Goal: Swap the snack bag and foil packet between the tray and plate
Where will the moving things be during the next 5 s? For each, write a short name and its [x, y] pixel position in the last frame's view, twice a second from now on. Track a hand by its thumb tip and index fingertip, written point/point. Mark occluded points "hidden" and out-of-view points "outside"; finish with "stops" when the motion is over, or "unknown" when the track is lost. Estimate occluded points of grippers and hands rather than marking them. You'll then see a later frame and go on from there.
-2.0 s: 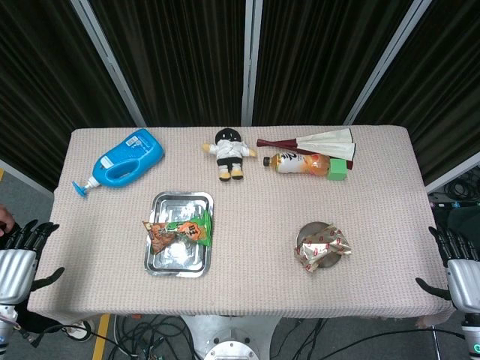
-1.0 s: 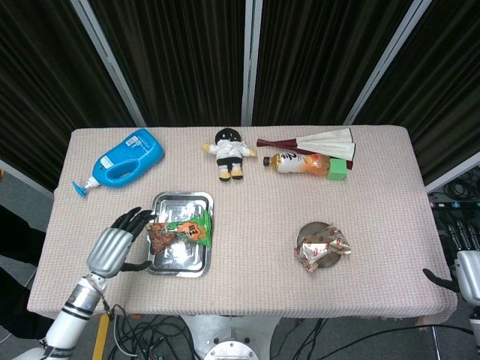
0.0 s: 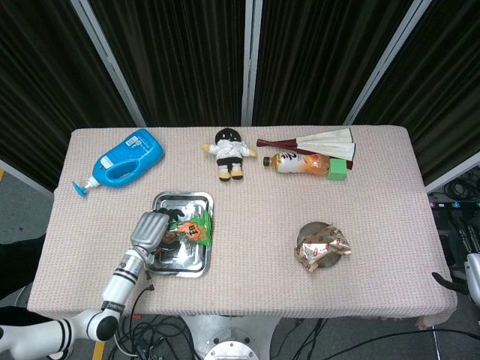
green and orange snack bag: [181, 230] [188, 228] [227, 202] [246, 190] [253, 194] [254, 198] stops
gold foil packet: [322, 247] [322, 247] [322, 247] [322, 247] [322, 247] [322, 247] [322, 247] [322, 247] [321, 251] [307, 250] [264, 249]
left robot hand: [179, 243]/[184, 214] [182, 237]/[189, 216] [218, 211]/[227, 188] [239, 198]/[247, 176] [242, 185]/[254, 159] [186, 198]/[196, 160] [102, 230]/[96, 188] [77, 250]/[66, 211] [65, 260]/[50, 221] [60, 264]/[45, 224] [55, 266]/[39, 228]
right robot hand: [433, 273]/[449, 220] [435, 274]/[451, 222] [433, 277]/[450, 224] [431, 276]/[448, 224] [429, 274]/[445, 222] [403, 268]/[403, 215] [359, 261]/[341, 213] [329, 264]/[307, 223] [323, 265]/[306, 237] [312, 260]/[296, 231] [270, 256]/[250, 227]

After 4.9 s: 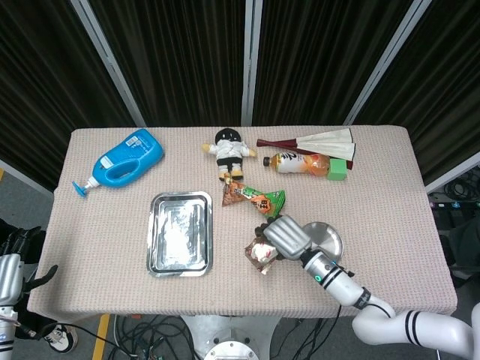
green and orange snack bag: [254, 199] [254, 199] [254, 199] [254, 199] [256, 196] [286, 199] [317, 225] [317, 237] [319, 240] stops
gold foil packet: [269, 249] [245, 251] stops
left robot hand: [56, 265]/[41, 227] [52, 268]/[35, 229] [50, 268]/[33, 230] [49, 269]/[33, 230] [52, 269]/[36, 230] [62, 266]/[48, 227] [72, 264]/[61, 224] [71, 265]/[60, 225] [86, 264]/[78, 223] [151, 264]/[158, 219] [221, 272]/[244, 229]
right robot hand: [275, 257]/[256, 230] [253, 250]/[226, 211] [259, 217]/[240, 173] [254, 217]/[242, 182] [262, 209]/[254, 182] [298, 210]/[290, 185] [330, 235]/[320, 209] [326, 247]/[311, 221] [344, 234]/[335, 187] [392, 215]/[402, 158] [421, 208]/[445, 148]

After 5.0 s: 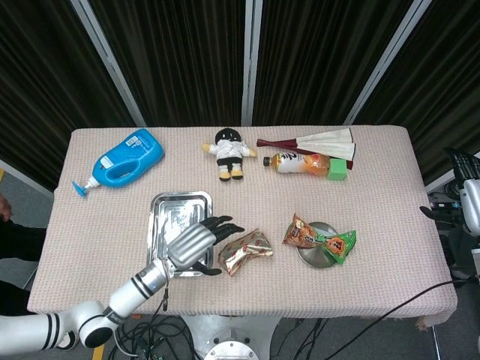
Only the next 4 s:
gold foil packet: [245, 251] [245, 251] [247, 255] [244, 259] [241, 261] [232, 247] [179, 225] stops
left robot hand: [221, 272]/[244, 229] [237, 268]/[262, 231] [245, 271]/[265, 233] [245, 270]/[264, 238] [248, 266]/[259, 245] [239, 250]/[249, 230] [185, 226]/[191, 204] [158, 228]/[166, 181] [79, 258]/[75, 209]
right robot hand: [421, 208]/[445, 148] [437, 215]/[463, 149] [439, 218]/[467, 151] [439, 218]/[466, 151] [438, 217]/[464, 151] [437, 215]/[463, 150] [428, 209]/[453, 151] [429, 216]/[455, 158] [438, 274]/[457, 220]

